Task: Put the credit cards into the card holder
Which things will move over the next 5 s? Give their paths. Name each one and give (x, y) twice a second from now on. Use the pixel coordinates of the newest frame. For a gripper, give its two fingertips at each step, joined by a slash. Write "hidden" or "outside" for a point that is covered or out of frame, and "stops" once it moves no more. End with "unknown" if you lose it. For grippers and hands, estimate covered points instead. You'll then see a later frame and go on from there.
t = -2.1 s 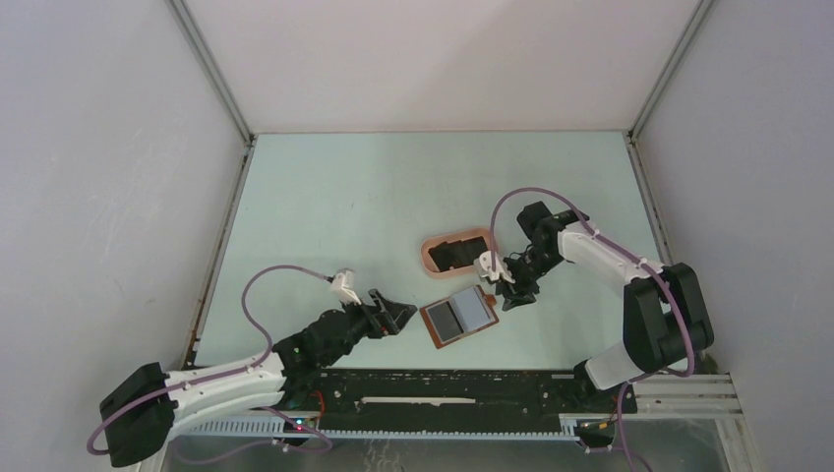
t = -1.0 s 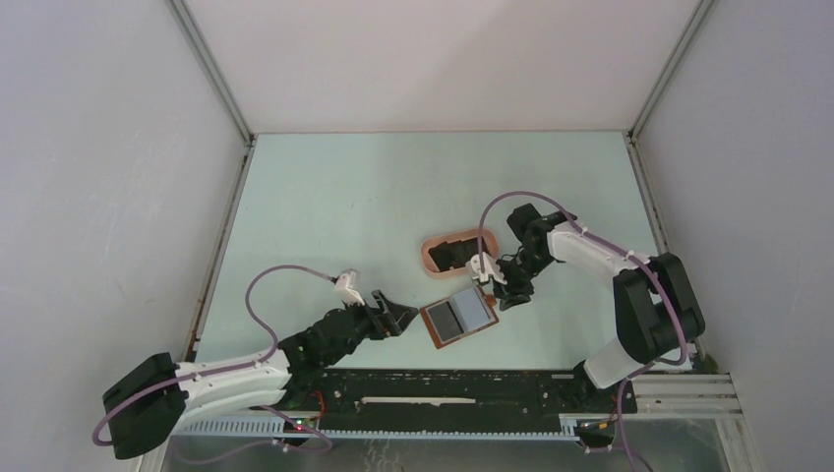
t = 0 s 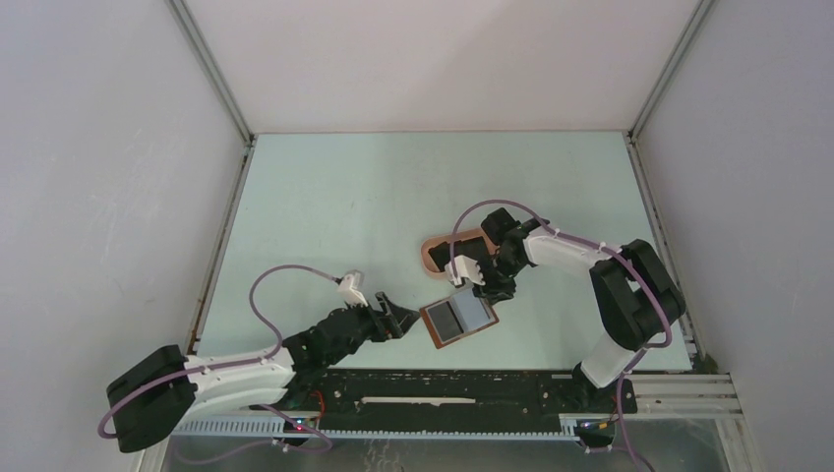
robot's left gripper: (396, 315)/(417, 313) (399, 317)/(417, 316) (406, 324)/(418, 323) (421, 323)/(429, 322) (426, 324)/(433, 323) (427, 320)/(434, 319) (413, 321)/(420, 320) (405, 322)/(413, 321) (405, 322)/(415, 321) (409, 316)/(421, 314) (409, 314)/(420, 311)
robot's right gripper: (489, 303)/(486, 293) (488, 296)/(488, 295) (480, 298)/(480, 297) (457, 309)/(457, 307) (436, 312)/(436, 311) (433, 311)/(433, 310) (424, 310)/(424, 308) (418, 308)/(418, 293) (468, 292)/(467, 282) (457, 311)/(457, 311) (450, 312)/(450, 312)

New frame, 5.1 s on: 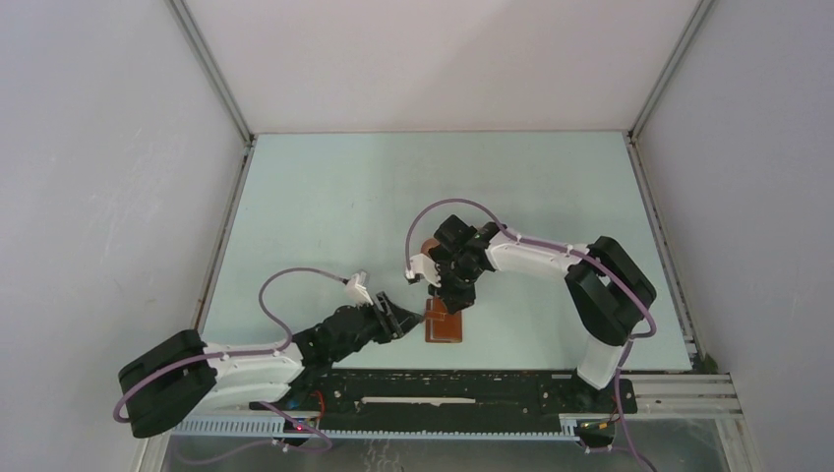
brown leather card holder: (444, 321) (444, 321) (451, 319) (459, 317) (464, 317) (468, 318) (471, 318) (472, 316) (473, 314) (472, 307) (471, 304)
robot's left gripper: (409, 318)/(420, 315) (422, 320)/(434, 318) (432, 323)/(440, 322) (445, 322)/(450, 321) (450, 322)/(454, 321) (454, 322)/(456, 322) (456, 322)/(458, 322) (459, 322)/(460, 322) (442, 330)/(448, 329) (434, 323)/(447, 324) (453, 323)/(464, 326)
robot's right gripper: (450, 312)/(450, 312) (449, 313)/(449, 313) (452, 312)/(452, 311) (453, 305)/(453, 296) (483, 286)/(492, 278) (480, 295)/(493, 297) (472, 305)/(482, 309) (475, 305)/(479, 306) (479, 300)/(481, 301) (480, 290)/(480, 290) (480, 290)/(479, 290)

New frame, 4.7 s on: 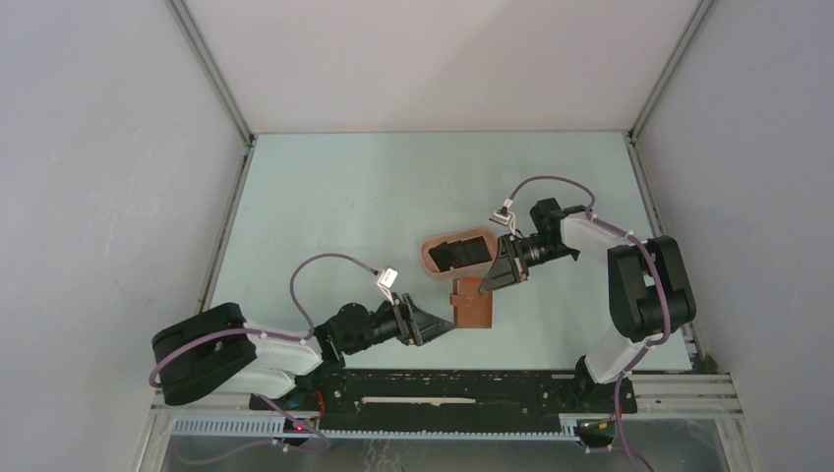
brown leather card holder: (472, 304) (471, 305) (463, 307) (454, 309) hidden hidden hidden (461, 323) stops
robot's left gripper: (440, 321)/(452, 324) (461, 317)/(470, 321) (474, 319)/(475, 319) (453, 322)/(457, 323) (442, 323)/(447, 327) (435, 321)/(454, 339) (444, 332)/(468, 352) (439, 324)/(456, 338) (449, 321)/(453, 324) (459, 328)/(459, 328) (459, 327)/(459, 327)
robot's right gripper: (480, 289)/(479, 289) (479, 291)/(479, 291) (478, 292)/(477, 291) (499, 272)/(499, 262) (515, 254)/(522, 242) (519, 251)/(526, 240) (520, 250)/(527, 239) (519, 267)/(526, 235) (500, 343)/(489, 321) (490, 330)/(485, 320) (485, 336)/(480, 328)

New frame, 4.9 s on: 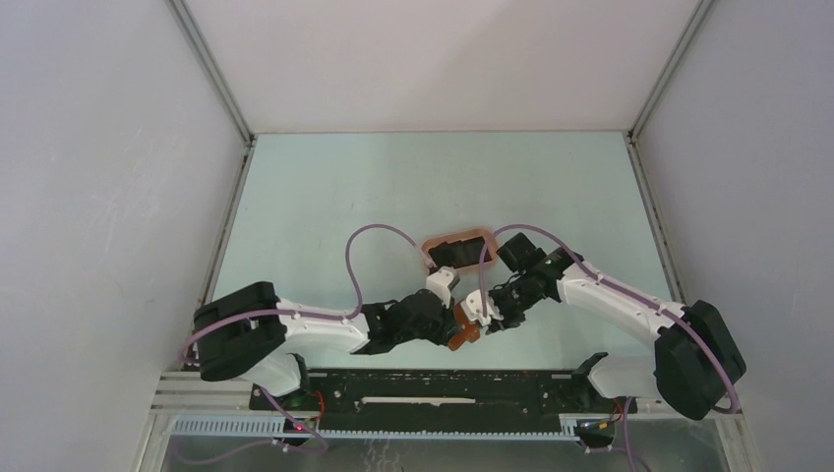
robot's left gripper: (460, 327)/(460, 327) (452, 325)/(456, 327) (445, 322)/(452, 325) (434, 317)/(447, 321) (433, 315)/(445, 318) (435, 317)/(446, 320) (437, 321)/(447, 324) (443, 330)/(450, 332) (451, 332)/(458, 334) (457, 332)/(463, 335) (461, 332)/(465, 333)

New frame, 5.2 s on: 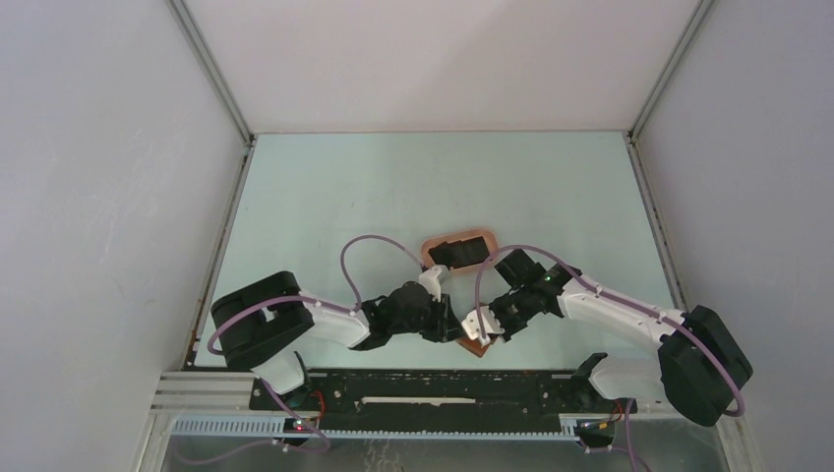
robot's left gripper: (462, 333)/(466, 334) (464, 338)/(468, 339) (472, 348)/(475, 348) (470, 345)/(475, 346) (455, 311)/(464, 314) (455, 306)/(468, 309) (460, 316)/(468, 318) (450, 308)/(460, 310) (472, 304)/(476, 305) (477, 309)/(478, 310) (465, 314)/(472, 316)
robot's right gripper: (488, 330)/(488, 330) (489, 328)/(485, 322) (486, 322)/(484, 318) (489, 312)/(486, 301) (502, 340)/(501, 339) (500, 359)/(500, 359) (504, 331)/(504, 331) (500, 314)/(498, 303) (493, 314)/(493, 314) (498, 317)/(498, 317) (507, 298)/(507, 296)

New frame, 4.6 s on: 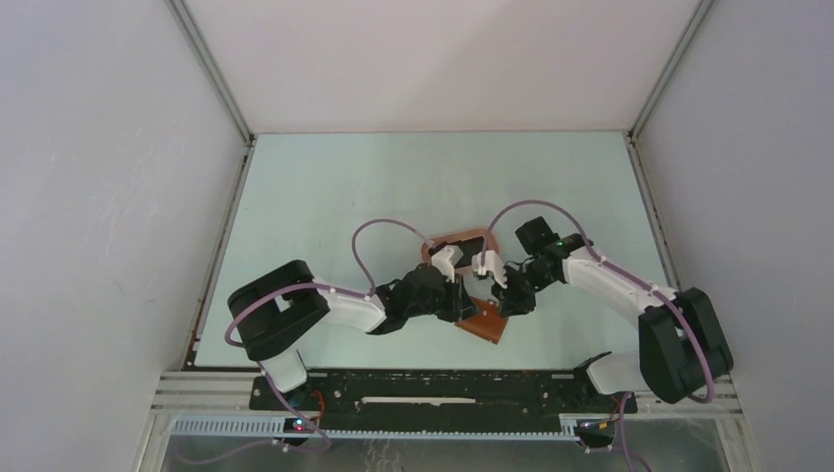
robot's left gripper: (476, 310)/(479, 311) (461, 311)/(468, 314) (436, 318)/(443, 320) (439, 322)/(446, 324) (437, 317)/(452, 327) (444, 318)/(457, 328) (453, 325)/(463, 332) (452, 330)/(460, 335) (452, 331)/(460, 335) (452, 332)/(460, 336) (445, 312)/(455, 317)
robot's right gripper: (500, 315)/(500, 311) (506, 303)/(506, 303) (481, 334)/(481, 334) (487, 313)/(487, 309) (484, 337)/(482, 334) (484, 345)/(482, 341) (497, 308)/(497, 303) (502, 316)/(494, 291) (487, 314)/(481, 295) (488, 298)/(487, 295) (486, 293)/(486, 293)

